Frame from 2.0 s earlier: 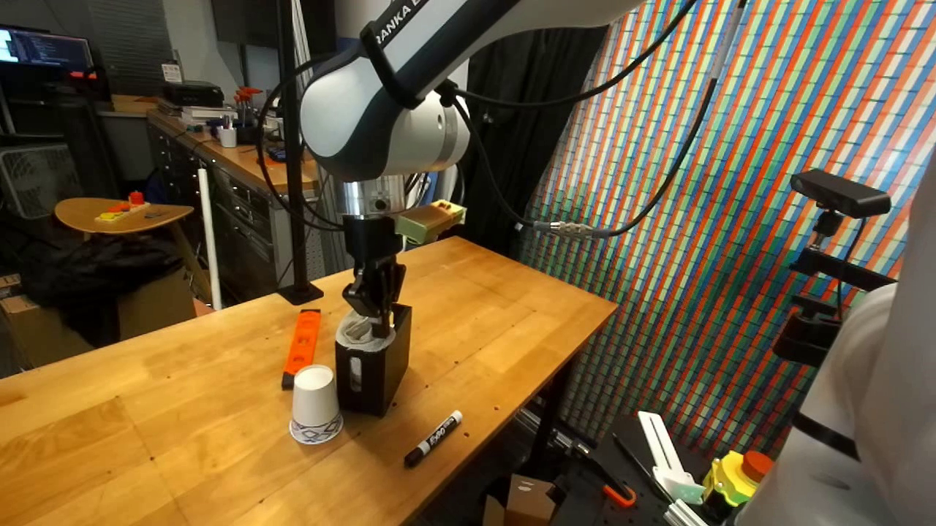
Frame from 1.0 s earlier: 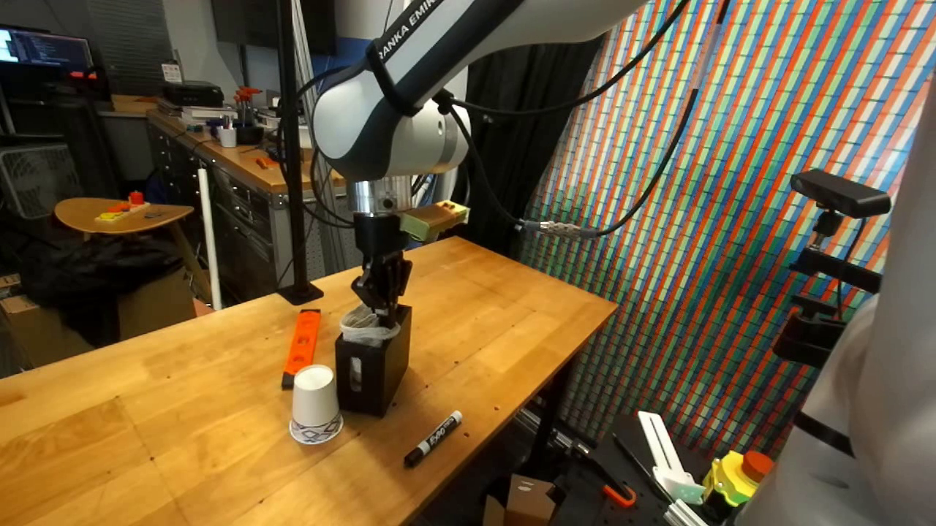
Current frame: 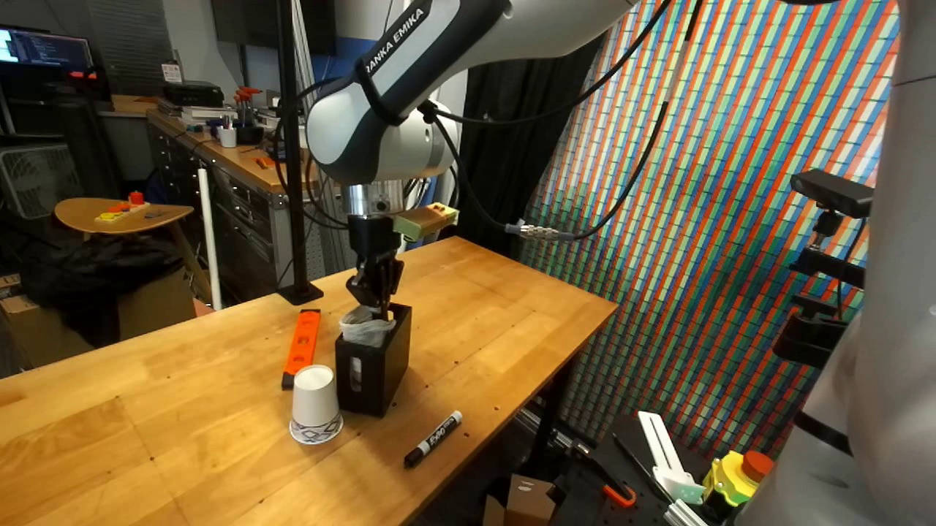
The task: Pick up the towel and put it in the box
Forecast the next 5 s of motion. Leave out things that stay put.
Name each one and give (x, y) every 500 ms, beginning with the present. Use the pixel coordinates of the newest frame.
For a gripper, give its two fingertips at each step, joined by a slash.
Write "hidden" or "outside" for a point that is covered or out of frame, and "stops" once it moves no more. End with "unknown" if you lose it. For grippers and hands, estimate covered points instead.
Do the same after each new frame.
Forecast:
gripper: (381, 325)/(381, 325) (382, 329)/(382, 329) (387, 336)/(387, 336) (387, 343)/(387, 343) (387, 330)/(386, 331) (383, 290)/(382, 290) (366, 290)/(365, 291) (351, 311)/(351, 312) (357, 318)/(356, 318) (358, 331)/(358, 331) (363, 327)/(363, 327)

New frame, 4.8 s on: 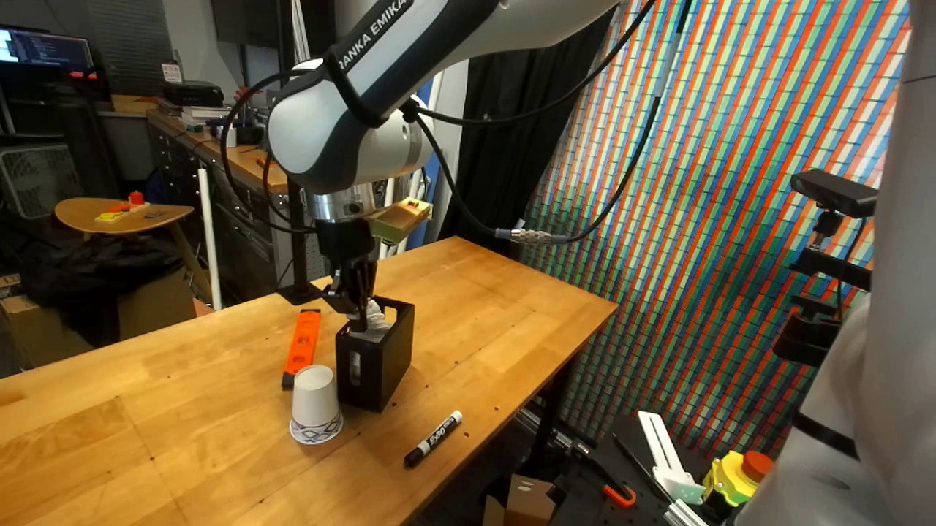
gripper: (360, 330)/(360, 331) (369, 321)/(368, 322) (380, 321)/(380, 322) (389, 326)/(389, 326) (387, 319)/(386, 319) (380, 311)/(379, 312) (371, 309)/(370, 310) (378, 319)/(377, 319) (377, 324)/(377, 325) (376, 321)/(376, 322) (371, 313)/(371, 313)

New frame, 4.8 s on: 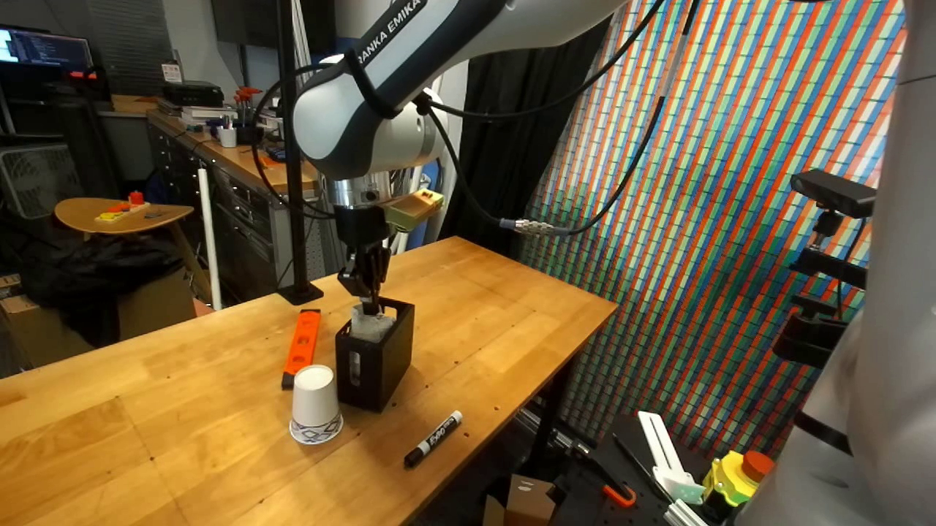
grey towel: (371, 332) (371, 334) (371, 340) (369, 351) (366, 351) (368, 346) (369, 339) stops
gripper: (372, 314)/(372, 314) (372, 318)/(372, 318) (370, 332)/(370, 333) (372, 352)/(372, 352) (370, 350)/(370, 350) (373, 342)/(373, 342) (371, 308)/(371, 308) (364, 287)/(363, 288) (361, 290)/(361, 291) (369, 300)/(369, 300) (370, 307)/(370, 307)

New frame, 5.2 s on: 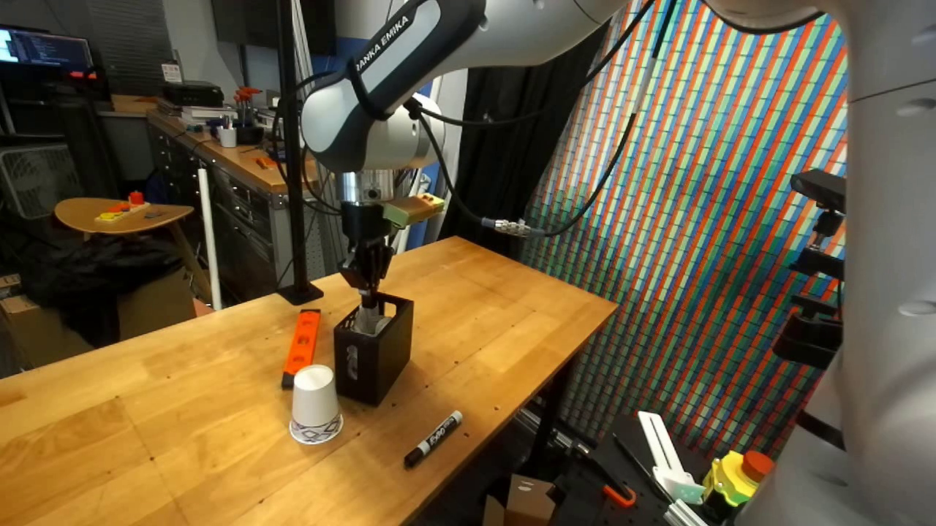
grey towel: (369, 336) (369, 335) (369, 335) (369, 335) (369, 336) (369, 337) (369, 341) (368, 349) (367, 356) (368, 351) (369, 346)
gripper: (370, 307)/(370, 308) (368, 302)/(367, 303) (366, 300)/(366, 301) (366, 302)/(366, 302) (367, 307)/(367, 307) (370, 311)/(369, 311) (370, 320)/(369, 320) (373, 344)/(372, 344) (369, 354)/(369, 354) (370, 327)/(370, 327) (372, 255)/(367, 257)

